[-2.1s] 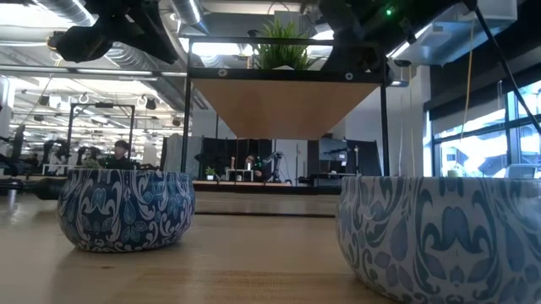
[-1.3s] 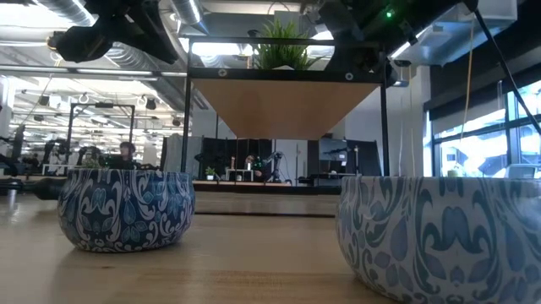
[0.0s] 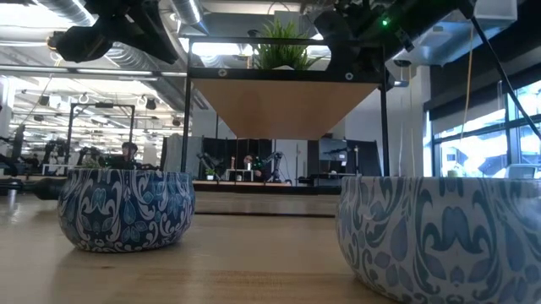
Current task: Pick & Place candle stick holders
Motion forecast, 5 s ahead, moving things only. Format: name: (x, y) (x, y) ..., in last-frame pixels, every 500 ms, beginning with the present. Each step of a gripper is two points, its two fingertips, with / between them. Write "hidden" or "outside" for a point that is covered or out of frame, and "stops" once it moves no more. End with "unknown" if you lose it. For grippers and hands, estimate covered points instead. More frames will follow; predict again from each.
robot's right gripper: (312, 93)/(312, 93) (312, 93)/(313, 93) (313, 92)/(313, 93) (313, 92)/(313, 92) (312, 90)/(312, 90) (317, 93)/(317, 93) (319, 93)/(319, 93) (335, 64)/(335, 65) (346, 64)/(346, 65) (342, 76)/(343, 76) (336, 83)/(336, 83)

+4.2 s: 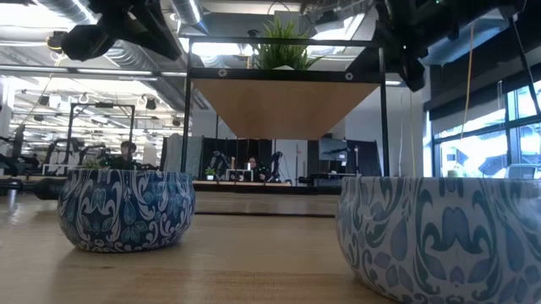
robot's right gripper: (345, 72)/(345, 72) (337, 80)/(338, 80) (335, 84)/(335, 85) (335, 86)/(335, 86) (334, 86)/(334, 87) (334, 88)/(334, 88) (332, 86)/(332, 87) (327, 88)/(327, 89) (323, 90)/(323, 90) stops

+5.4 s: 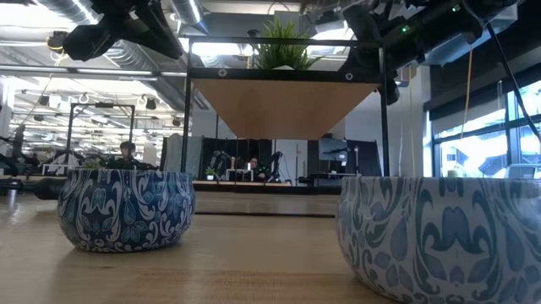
robot's left gripper: (178, 57)/(180, 55) (178, 53)/(180, 51) (177, 19)/(178, 16) outside outside outside outside outside outside outside outside
robot's right gripper: (322, 89)/(322, 90) (317, 54)/(317, 54) outside outside outside outside outside outside outside outside outside

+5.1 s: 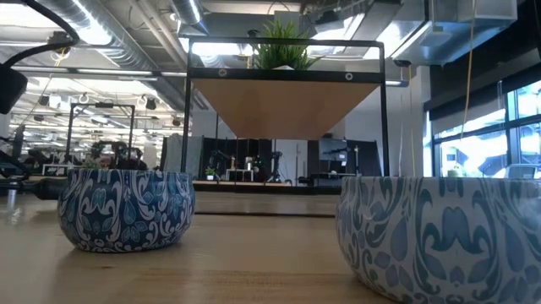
black candlestick holder: (29, 187) (63, 139) (112, 46) (144, 7) (189, 6) (213, 19) (226, 27) (226, 32) (226, 37) (233, 39) (234, 40)
robot's left gripper: outside outside (119, 35)/(119, 34) outside outside (220, 3)/(220, 3) (235, 18)/(235, 17) (230, 32)/(230, 31) (233, 42)/(233, 41) (242, 46)/(241, 45) (242, 47)/(241, 46)

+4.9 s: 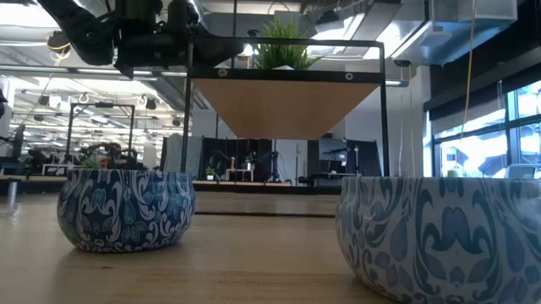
black candlestick holder: (234, 40) (234, 40) (236, 41) (236, 41) (236, 41) (237, 42) (239, 44) (240, 45) stops
robot's left gripper: (242, 47)/(242, 46) (241, 47)/(241, 46) (243, 49)/(243, 48) (244, 47)/(244, 47) (244, 47)/(244, 47) (245, 52)/(245, 52) (247, 52)/(247, 52) (247, 54)/(247, 53) (247, 55)/(247, 53) stops

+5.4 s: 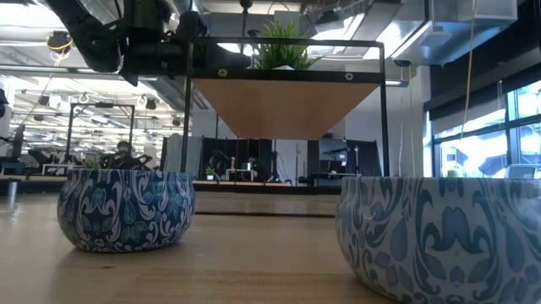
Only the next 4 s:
robot's left gripper: (249, 63)/(249, 62) (250, 63)/(249, 61) (247, 68)/(247, 61) (242, 66)/(242, 55) (232, 61)/(232, 49) (211, 73)/(211, 61) (206, 94)/(206, 94) (214, 101)/(214, 101) (214, 104)/(214, 104)

